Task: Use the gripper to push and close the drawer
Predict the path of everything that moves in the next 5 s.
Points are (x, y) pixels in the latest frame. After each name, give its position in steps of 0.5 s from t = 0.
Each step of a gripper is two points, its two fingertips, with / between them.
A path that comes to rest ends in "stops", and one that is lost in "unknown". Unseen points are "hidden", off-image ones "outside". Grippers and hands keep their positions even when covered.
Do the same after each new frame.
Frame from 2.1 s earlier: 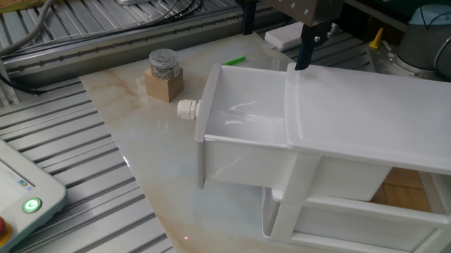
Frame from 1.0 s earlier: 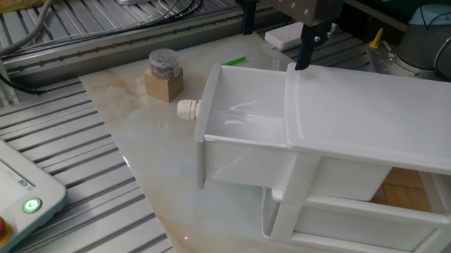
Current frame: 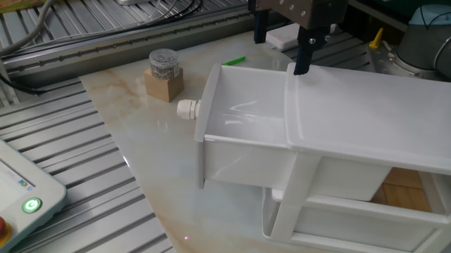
gripper: (278, 54)/(275, 52) (274, 51)/(271, 49) (274, 50)/(271, 48) (271, 47)/(268, 45) (256, 36)/(253, 35) (221, 16)/(217, 15) (179, 12)/(176, 10) (155, 24)/(151, 22) (147, 41)/(142, 39) (160, 56)/(155, 54) (165, 65)/(160, 64)

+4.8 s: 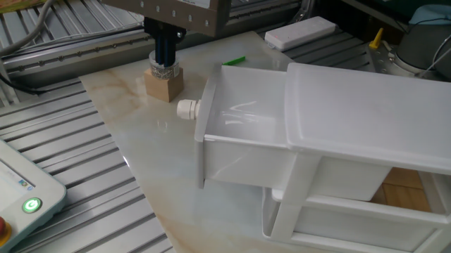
gripper: (164, 63)/(159, 61) (165, 67)/(160, 65) (165, 67)/(160, 65) (165, 67)/(160, 66) (164, 67)/(159, 65) (168, 62)/(163, 61) (177, 58)/(173, 57) (180, 56)/(175, 55) (177, 67)/(172, 66) (171, 83)/(166, 81) (177, 92)/(173, 91)

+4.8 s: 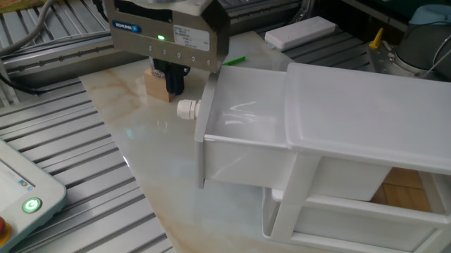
white plastic drawer with white knob: (290, 132) (290, 132) (291, 132) (295, 132) (301, 131) (301, 131) (303, 132) (310, 132) (319, 134) (330, 136) (339, 137)
gripper: (173, 90)/(169, 89) (184, 92)/(179, 91) (195, 93)/(191, 92) (203, 97)/(198, 96) (200, 76)/(196, 75) (205, 72)/(200, 72) (211, 79)/(206, 78) (218, 85)/(214, 85) (227, 86)/(222, 85) (236, 86)/(232, 85) (244, 91)/(240, 90)

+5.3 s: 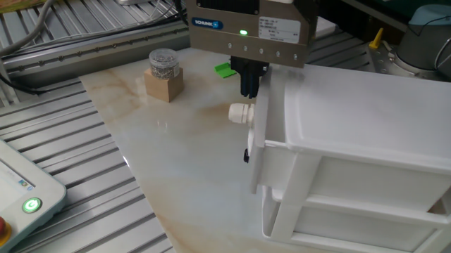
white plastic drawer with white knob: (344, 138) (352, 140) (359, 140) (366, 142) stops
gripper: (250, 93)/(245, 92) (257, 94)/(253, 93) (264, 95)/(260, 94) (271, 99)/(267, 98) (274, 99)/(269, 98) (269, 93)/(264, 92) (249, 76)/(244, 76) (215, 55)/(210, 54) (195, 52)/(190, 52) (188, 52)/(183, 51) (186, 53)/(182, 52)

